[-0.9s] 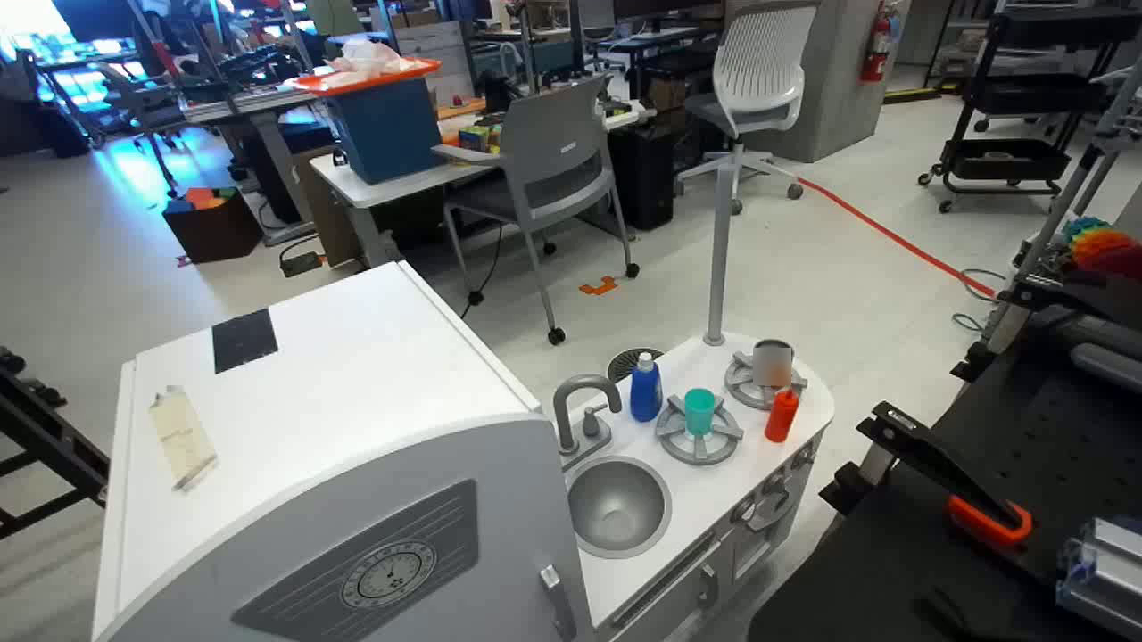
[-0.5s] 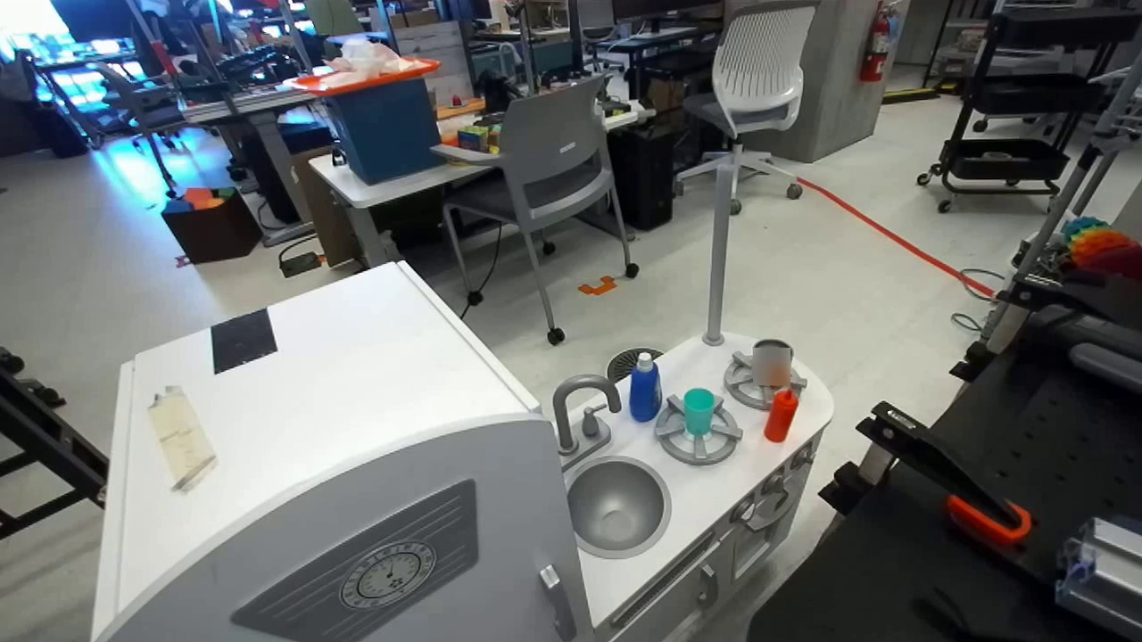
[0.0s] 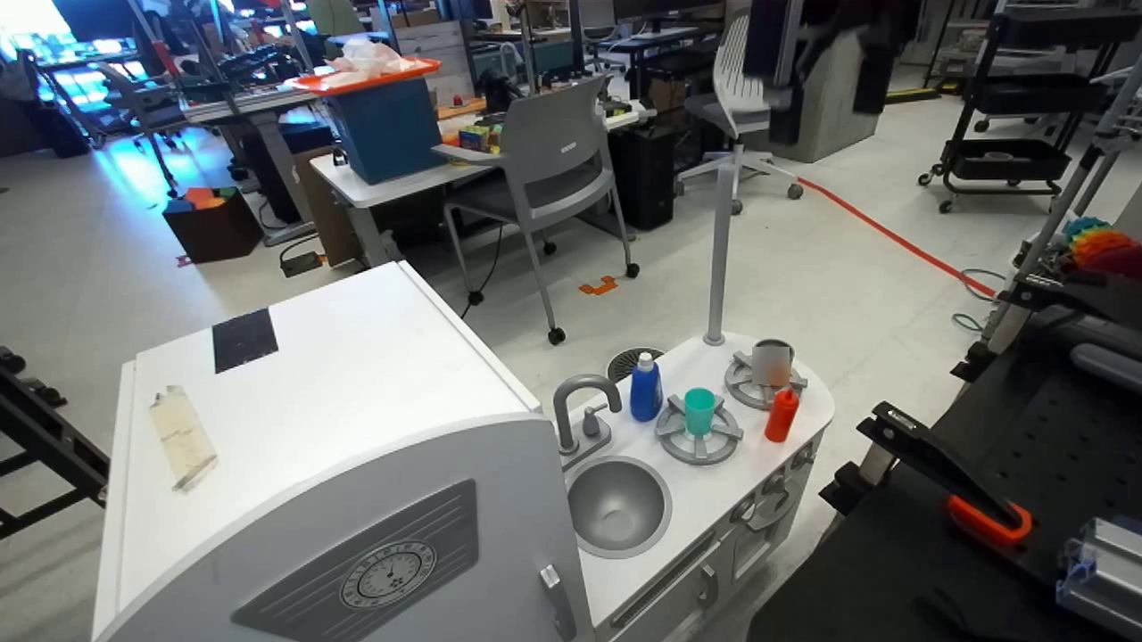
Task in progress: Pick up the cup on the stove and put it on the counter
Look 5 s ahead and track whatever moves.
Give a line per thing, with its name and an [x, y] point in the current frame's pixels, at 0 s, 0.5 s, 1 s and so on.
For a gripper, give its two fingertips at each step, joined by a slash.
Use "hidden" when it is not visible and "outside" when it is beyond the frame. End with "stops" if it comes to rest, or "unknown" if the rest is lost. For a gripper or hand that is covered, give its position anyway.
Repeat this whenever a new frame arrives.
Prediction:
teal plastic cup: [699, 412] [699, 412] [699, 412] [699, 412] [699, 412] [699, 412] [699, 410] [699, 408] [694, 404] [672, 406] [678, 454]
gripper: [863, 114]/[786, 142] [795, 288]/[733, 317] [725, 337]/[672, 366] [697, 359]/[649, 388] [702, 382]/[657, 411] [704, 392]/[658, 419] [701, 401]/[658, 426] [696, 408]/[678, 418] [684, 399]/[682, 400] [659, 399]/[657, 400] [665, 454]/[663, 455]

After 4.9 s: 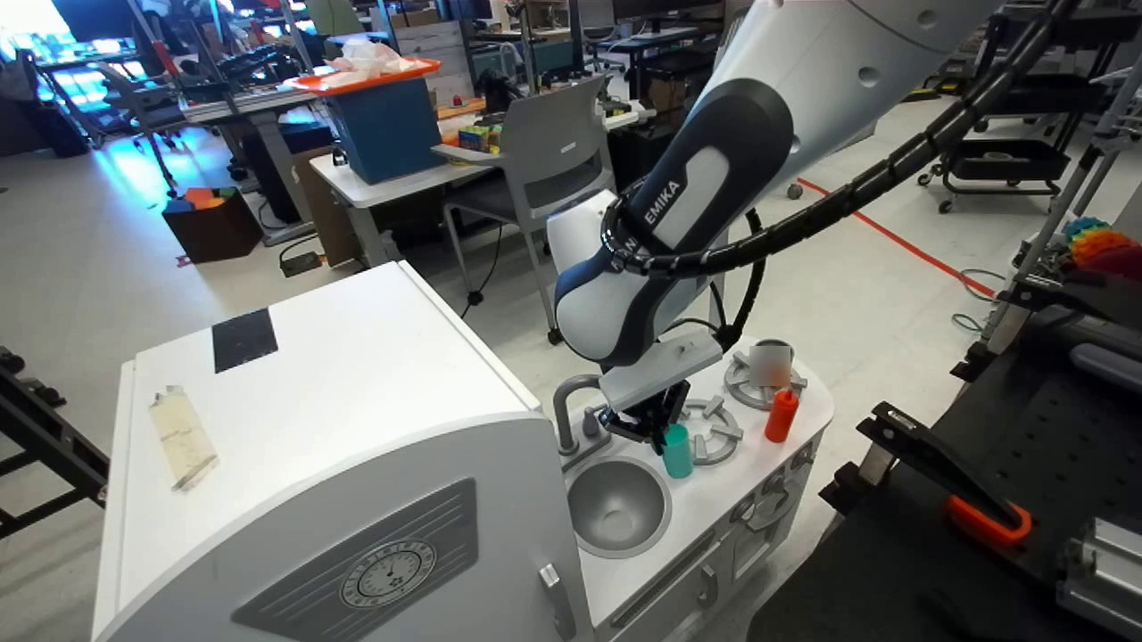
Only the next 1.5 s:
teal plastic cup: [674, 451] [699, 470] stops
gripper: [662, 447]/[660, 448] [688, 478]/[686, 479] [696, 470]/[684, 480] [706, 458]/[668, 487]

